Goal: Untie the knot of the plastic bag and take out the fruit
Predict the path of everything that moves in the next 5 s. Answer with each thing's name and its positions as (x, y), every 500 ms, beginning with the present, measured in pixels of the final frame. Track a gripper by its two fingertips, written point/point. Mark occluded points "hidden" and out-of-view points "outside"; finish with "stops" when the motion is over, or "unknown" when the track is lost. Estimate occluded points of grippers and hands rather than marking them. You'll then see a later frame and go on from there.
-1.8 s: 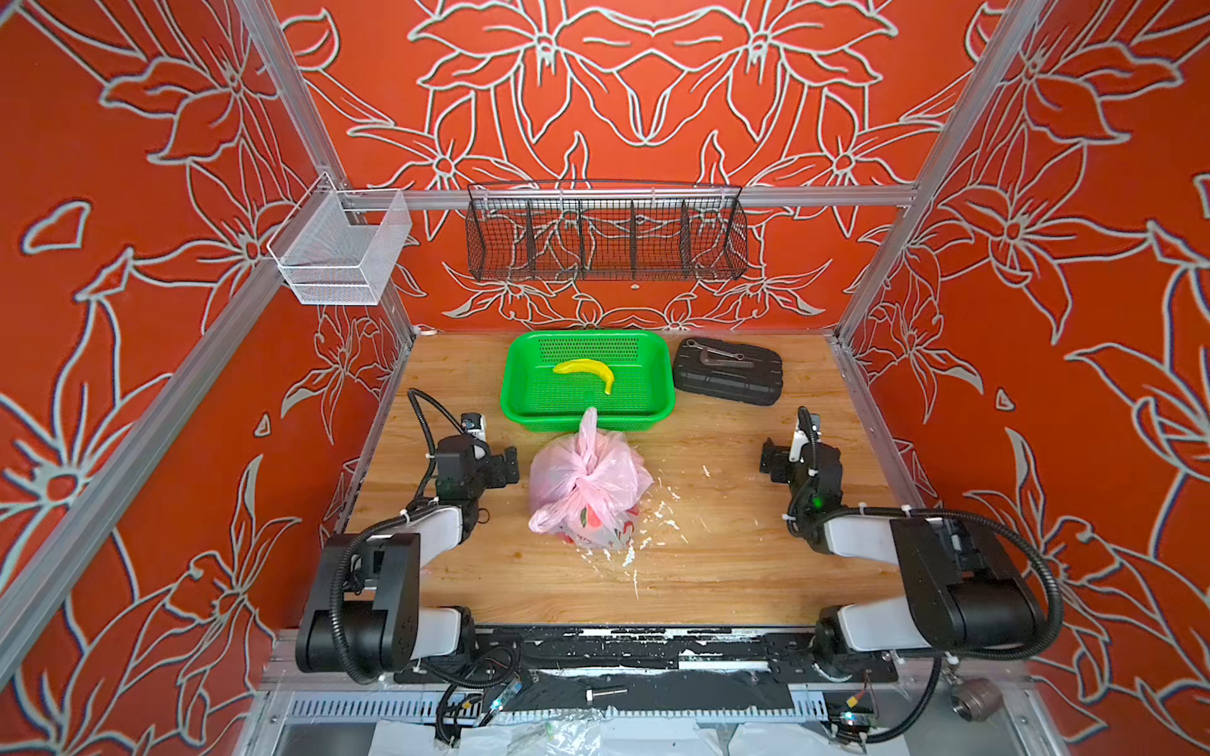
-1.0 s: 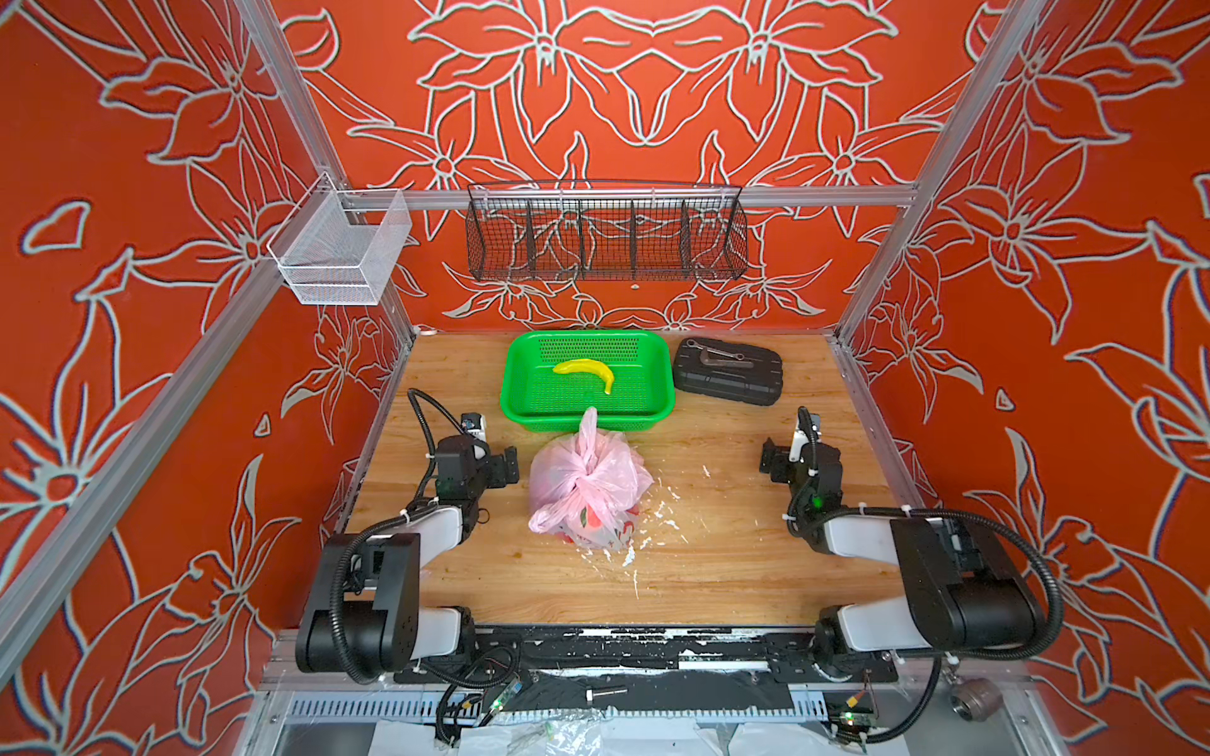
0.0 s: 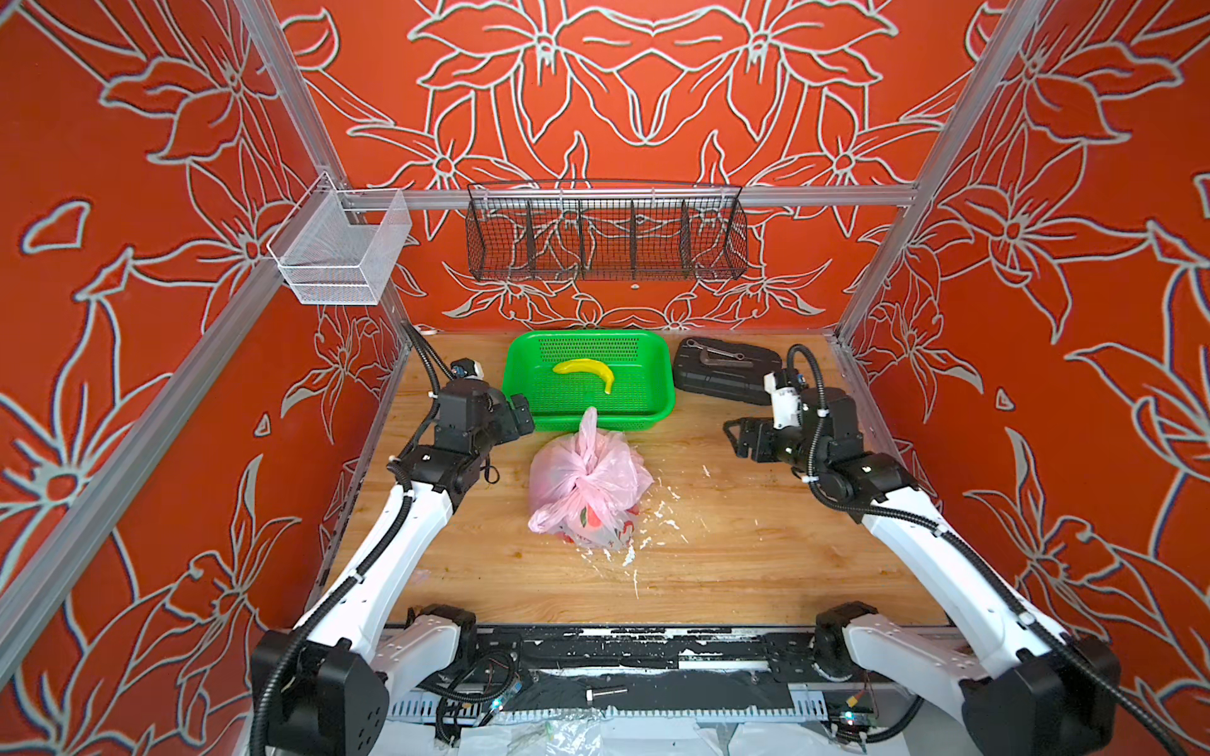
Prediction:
pink plastic bag: (590, 484) (590, 484) (589, 485) (588, 486) (595, 487) (614, 487) stops
left gripper: (531, 420)/(522, 401) (563, 442)/(552, 423) (575, 462)/(569, 445) (582, 473)/(579, 460) (585, 464)/(583, 457) (599, 450)/(596, 444) (605, 448)/(601, 442) (602, 448)/(600, 442) (598, 448)/(596, 442) (589, 448)/(587, 440) (595, 452)/(586, 443)
right gripper: (737, 450)/(724, 425) (671, 488)/(650, 465) (643, 495)/(627, 477) (627, 497)/(616, 485) (638, 497)/(633, 489) (669, 505)/(665, 498) (689, 501)/(676, 475) (654, 495)/(638, 471) (632, 488)/(622, 474) (652, 482)/(647, 472) (667, 480)/(663, 471)

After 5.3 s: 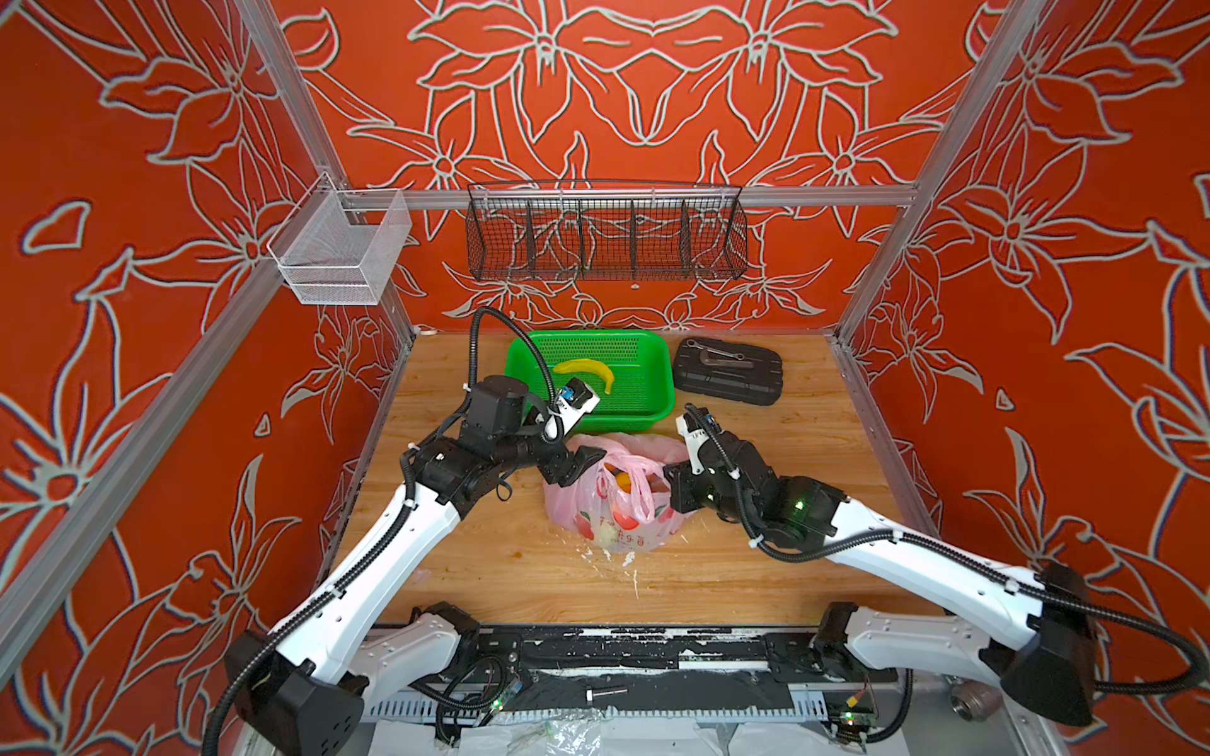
pink plastic bag: (616, 491) (616, 491) (621, 487) (630, 480) (635, 479) (641, 480) stops
left gripper: (605, 455)/(590, 448) (610, 455)/(602, 448) (606, 438)/(603, 431) (605, 418)/(602, 410) (605, 414)/(599, 405) (604, 431)/(594, 421) (602, 462)/(587, 453) (613, 470)/(601, 459) (623, 476)/(613, 464) (613, 482)/(606, 472) (600, 488)/(595, 481)
right gripper: (667, 480)/(664, 471) (667, 480)/(662, 471) (675, 483)/(669, 471) (683, 488)/(682, 472) (676, 491)/(692, 472) (664, 479)/(677, 461) (650, 459)/(647, 441) (643, 459)/(638, 440) (645, 461)/(641, 444) (645, 456)/(638, 438) (639, 455)/(631, 440)

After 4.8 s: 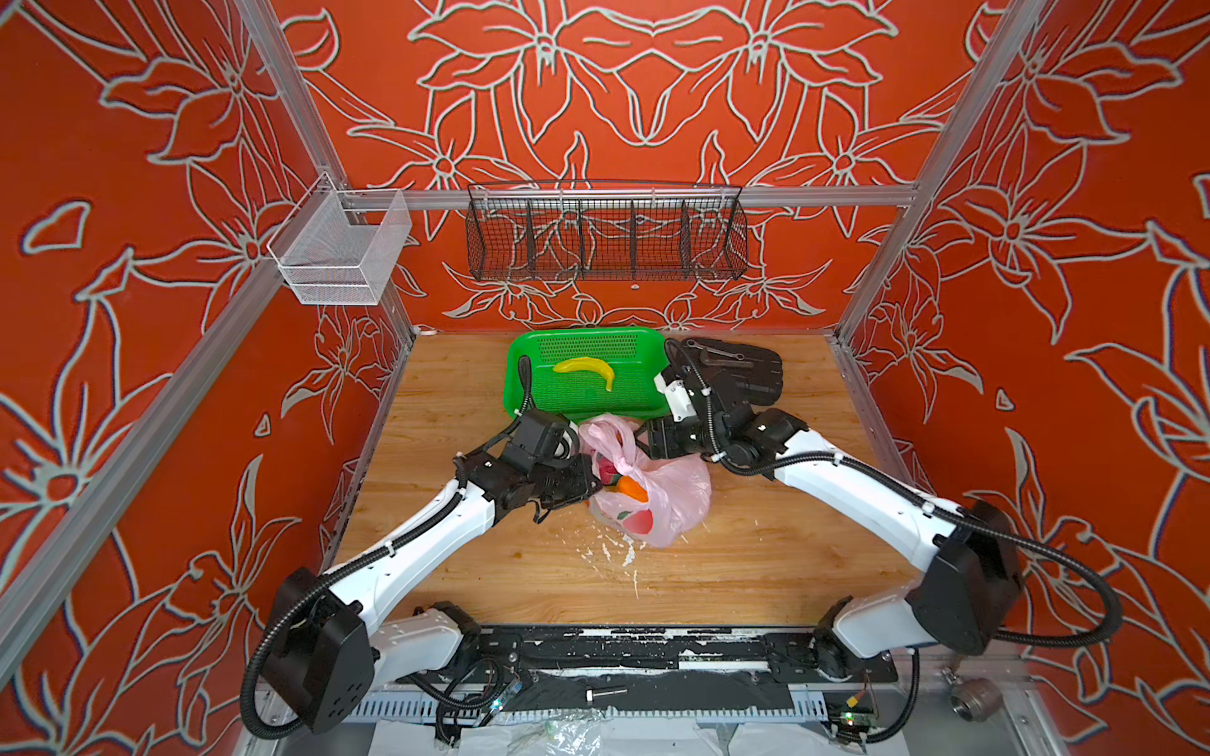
left gripper: (605, 486)/(599, 478) (592, 491)/(588, 486) (569, 508)/(565, 501) (570, 496)/(573, 479) (588, 475)/(596, 449) (615, 462)/(621, 438) (643, 449)/(646, 426) (638, 437)/(638, 417) (610, 425)/(609, 409) (582, 413)/(579, 402) (574, 434)/(570, 420)
right gripper: (645, 452)/(635, 433) (631, 461)/(626, 450) (673, 429)/(668, 419) (688, 422)/(678, 405) (694, 432)/(676, 409) (702, 448)/(684, 424) (711, 464)/(693, 440) (708, 485)/(691, 463) (696, 510)/(684, 491) (685, 534)/(676, 520) (676, 549)/(669, 535)

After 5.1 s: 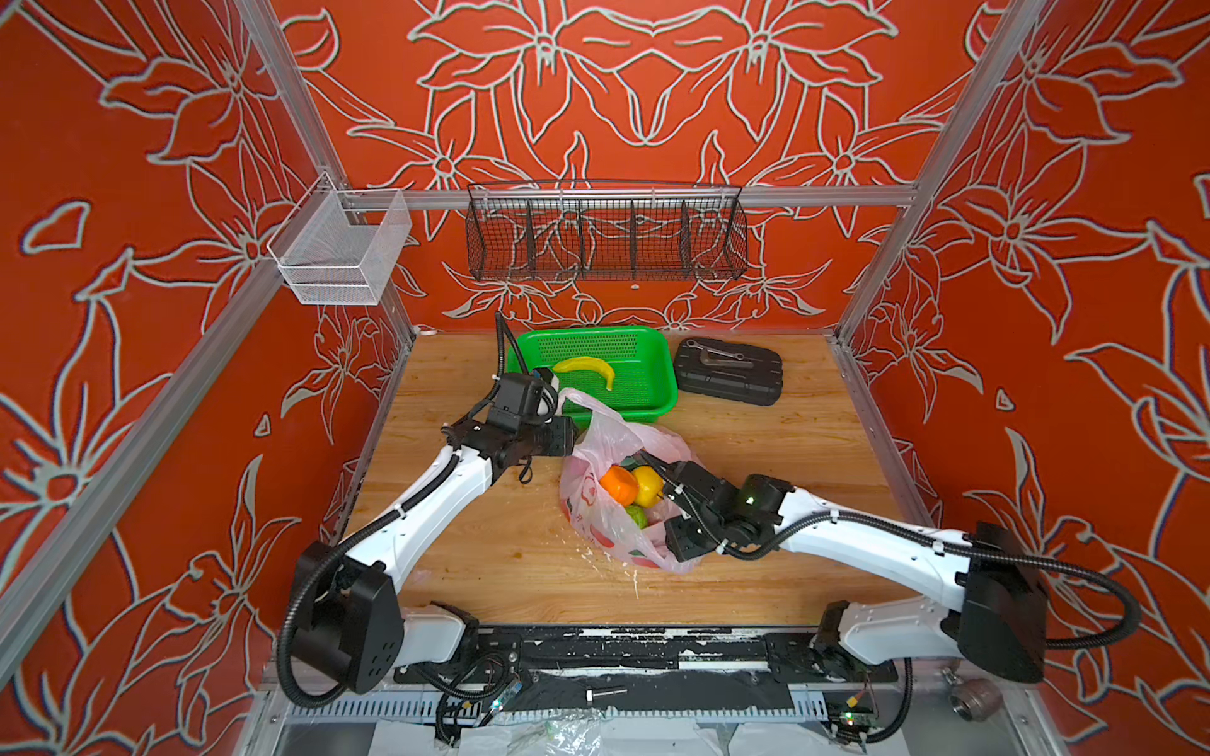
orange fruit: (618, 486) (618, 486) (618, 486) (620, 486) (618, 485) (616, 484) hidden hidden (631, 469) (675, 436) (698, 403)
left gripper: (575, 442)/(571, 427) (577, 467)/(582, 444) (605, 501)/(607, 484) (593, 521)/(591, 513) (591, 510)/(589, 501) (588, 501)/(586, 493) (585, 501)/(585, 493) (585, 500)/(585, 493) (594, 494)/(590, 486) (629, 474)/(608, 466) (674, 442)/(651, 428)
right gripper: (675, 550)/(667, 537) (654, 507)/(643, 486) (647, 514)/(637, 495) (653, 544)/(645, 533) (637, 526)/(627, 511) (621, 519)/(606, 492) (616, 513)/(601, 484) (612, 505)/(604, 477) (621, 476)/(642, 459) (671, 433)/(694, 424) (698, 398)/(722, 391)

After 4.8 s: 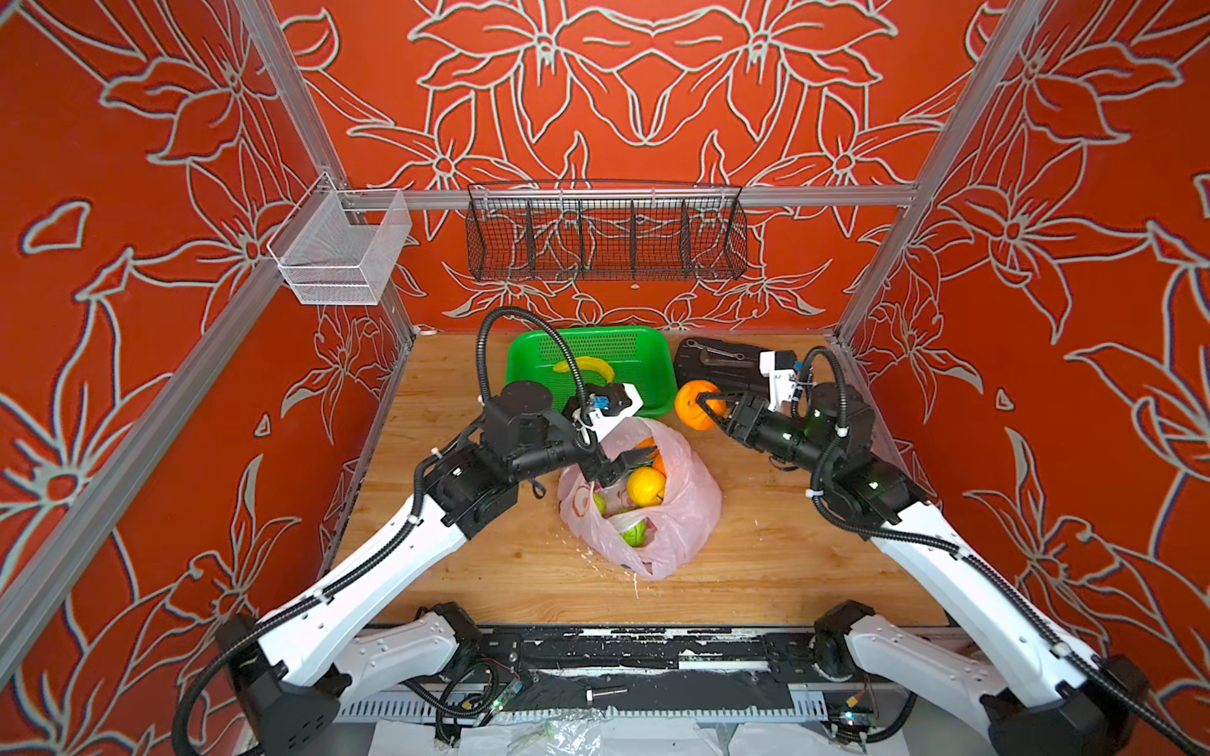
orange fruit: (700, 404) (697, 400) (694, 393) (672, 353) (613, 319) hidden hidden hidden (554, 403) stops
left gripper: (656, 452)/(633, 446) (701, 426)/(677, 400) (714, 411)/(688, 384) (692, 368)/(667, 347) (631, 330)/(606, 318) (590, 370)/(562, 363) (574, 400)/(545, 394) (573, 406)/(540, 401) (575, 393)/(538, 389) (575, 389)/(565, 375) (587, 449)/(597, 423)
right gripper: (698, 399)/(722, 393) (699, 396)/(721, 387) (704, 396)/(725, 384) (714, 399)/(727, 386) (715, 402)/(726, 391) (713, 406)/(725, 396) (714, 411)/(726, 399) (718, 412)/(730, 402) (713, 415)/(727, 407) (698, 423)/(715, 416) (666, 455)/(684, 442)

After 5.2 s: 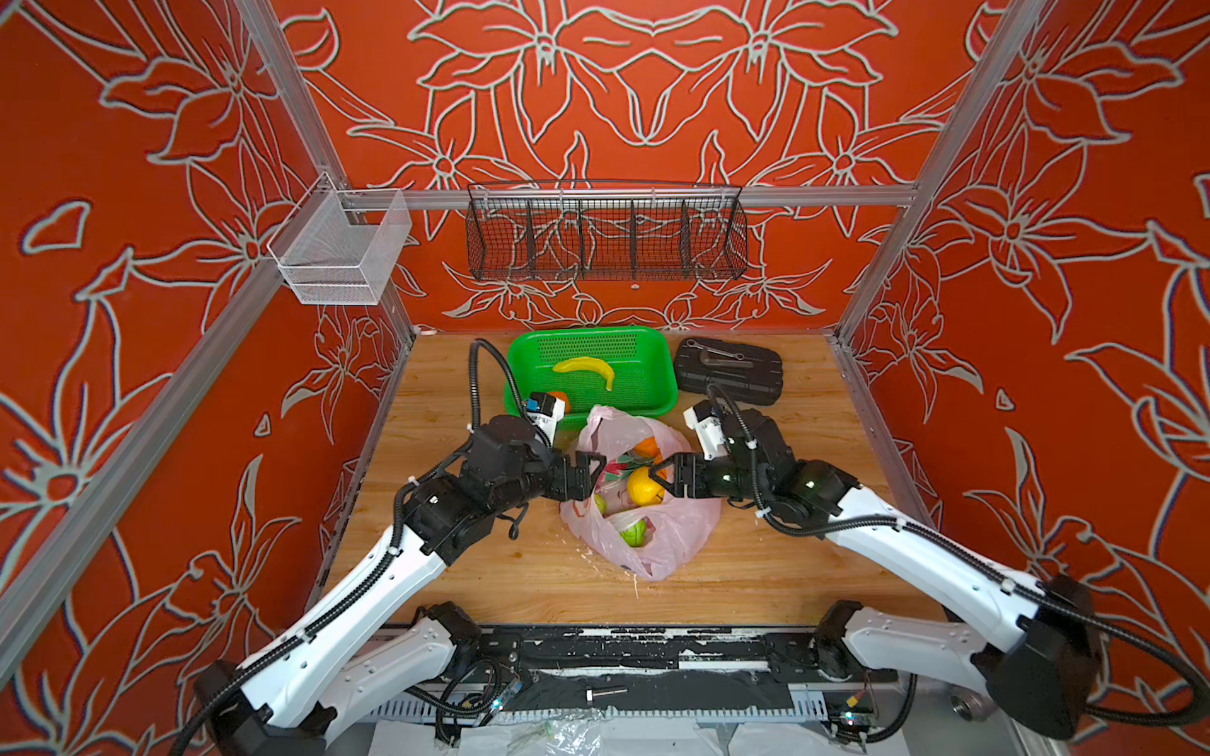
round yellow fruit: (645, 486) (645, 486) (645, 486) (645, 486) hidden hidden hidden (647, 482) (664, 463) (699, 428) (696, 405)
left gripper: (596, 486)/(605, 457) (608, 517)/(612, 500) (608, 526)/(610, 516) (612, 529)/(612, 519) (610, 529)/(611, 520) (609, 529)/(611, 520) (609, 529)/(611, 520) (611, 527)/(613, 518) (609, 518)/(614, 503) (622, 482)/(629, 457) (679, 446)/(656, 429)
right gripper: (650, 474)/(667, 457) (643, 501)/(650, 483) (653, 515)/(653, 494) (640, 497)/(644, 473) (633, 494)/(640, 469) (630, 495)/(638, 470) (631, 495)/(641, 472) (633, 490)/(643, 469) (647, 467)/(667, 455) (684, 424)/(707, 416) (694, 398)/(715, 387)

